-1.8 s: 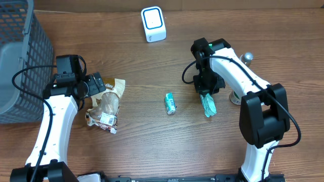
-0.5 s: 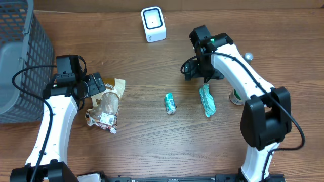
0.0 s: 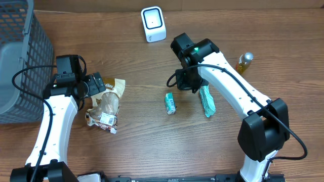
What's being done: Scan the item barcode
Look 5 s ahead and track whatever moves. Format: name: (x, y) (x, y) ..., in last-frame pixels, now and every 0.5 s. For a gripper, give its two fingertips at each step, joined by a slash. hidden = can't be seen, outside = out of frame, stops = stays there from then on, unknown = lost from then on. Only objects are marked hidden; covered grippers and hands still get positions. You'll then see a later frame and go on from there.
long teal wipes packet: (207, 101) (207, 101) (218, 101) (226, 100) (230, 99) stops
small teal tissue pack: (170, 104) (170, 104) (170, 104) (170, 104) (170, 104) (170, 104) (170, 104) (168, 104) (159, 107) stops
robot's right gripper: (188, 88)/(189, 88) (194, 101)/(195, 101) (201, 103)/(204, 103) (216, 100)/(219, 100) (212, 99)/(212, 99) (199, 92)/(199, 92) (190, 98)/(190, 98) (174, 103)/(174, 103) (164, 105)/(178, 104) (166, 103)/(172, 103) (163, 103)/(169, 103)

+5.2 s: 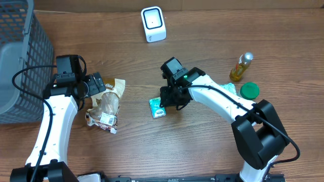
small teal tissue pack: (157, 108) (157, 108) (157, 108) (157, 108) (157, 108) (157, 108) (158, 106) (155, 73) (151, 40) hidden hidden
robot's right gripper: (163, 103)/(169, 102) (162, 103)/(168, 103) (159, 107)/(165, 106) (161, 106)/(166, 105) (160, 106)/(165, 106) (159, 107)/(163, 106) (160, 107)/(160, 107) (163, 82)/(163, 82) (158, 30)/(158, 30) (143, 20)/(143, 20) (154, 5)/(154, 5)

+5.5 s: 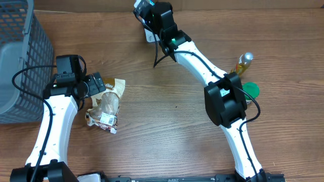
small teal tissue pack: (151, 7) (153, 11) (153, 8) (152, 7) hidden (196, 85) (203, 91) (211, 98) stops
robot's left gripper: (75, 92)/(99, 83) (75, 92)/(99, 83) (75, 92)/(99, 83) (75, 92)/(99, 83) (75, 92)/(99, 83) (75, 92)/(99, 83) (75, 92)/(99, 83) (75, 92)/(99, 83) (75, 92)/(99, 83) (75, 92)/(99, 83) (91, 89)/(93, 88)
robot's right gripper: (152, 8)/(152, 8) (156, 13)/(156, 13) (160, 12)/(160, 12) (158, 6)/(158, 6) (188, 59)/(188, 59) (200, 90)/(200, 90) (213, 97)/(218, 96) (199, 91)/(218, 91) (153, 91)/(175, 90) (140, 101)/(162, 101) (142, 102)/(164, 102)

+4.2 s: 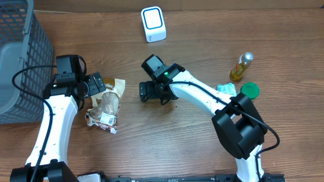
brown and clear snack bag: (106, 105) (106, 105) (106, 105) (106, 105) (106, 105) (110, 106) (115, 107) (124, 112) (126, 117) (127, 116) (129, 114)
robot's left gripper: (75, 92)/(99, 83) (76, 91)/(100, 82) (88, 90)/(88, 90) (89, 101)/(90, 101) (92, 105)/(93, 105) (88, 98)/(89, 97) (101, 102)/(101, 102) (115, 109)/(117, 109) (117, 110)/(120, 110) stops
robot's right gripper: (143, 97)/(165, 96) (141, 102)/(163, 101) (144, 101)/(166, 101) (145, 101)/(167, 100) (145, 101)/(167, 101) (145, 101)/(167, 100) (144, 101)/(167, 100) (152, 107)/(167, 108) (148, 124)/(148, 124) (137, 129)/(137, 129) (138, 118)/(139, 118)

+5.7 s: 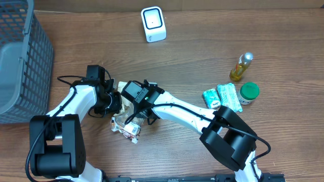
brown and clear snack bag: (133, 110) (134, 112) (138, 114) (142, 113) (144, 110) (144, 110) (144, 110) (143, 110) (144, 110) stops
robot's left gripper: (118, 109)/(121, 108) (120, 110)/(120, 110) (127, 114)/(127, 114) (134, 109)/(134, 109) (136, 102)/(136, 102) (134, 108)/(135, 108) (134, 109)/(135, 109) (128, 104)/(129, 104) (135, 92)/(137, 92) (147, 118)/(147, 118) (140, 132)/(140, 132)
robot's right gripper: (143, 112)/(150, 112) (141, 118)/(145, 118) (144, 118)/(150, 118) (154, 108)/(161, 108) (150, 111)/(163, 111) (145, 113)/(160, 113) (145, 114)/(159, 113) (145, 113)/(159, 112) (150, 108)/(161, 107) (177, 96)/(194, 100) (178, 96)/(197, 100)

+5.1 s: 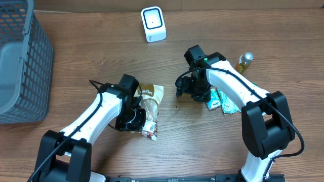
brown and clear snack bag: (146, 110) (146, 110) (147, 106) (153, 103) (153, 103) (153, 103) (151, 104) (149, 106) (147, 106) (145, 107) (144, 107)
robot's left gripper: (141, 130)/(141, 130) (144, 129)/(145, 129) (130, 126)/(130, 126) (128, 112)/(129, 112) (126, 110)/(128, 110) (125, 111)/(126, 111) (124, 111)/(126, 111) (123, 111)/(125, 111) (123, 111)/(125, 111) (121, 114)/(124, 113) (109, 85)/(126, 81)
robot's right gripper: (178, 96)/(197, 100) (178, 96)/(197, 100) (177, 96)/(198, 100) (169, 94)/(190, 97) (163, 92)/(183, 94) (158, 100)/(173, 101) (151, 103)/(164, 103) (144, 109)/(155, 106) (147, 110)/(156, 108) (146, 112)/(152, 110) (145, 112)/(151, 110)

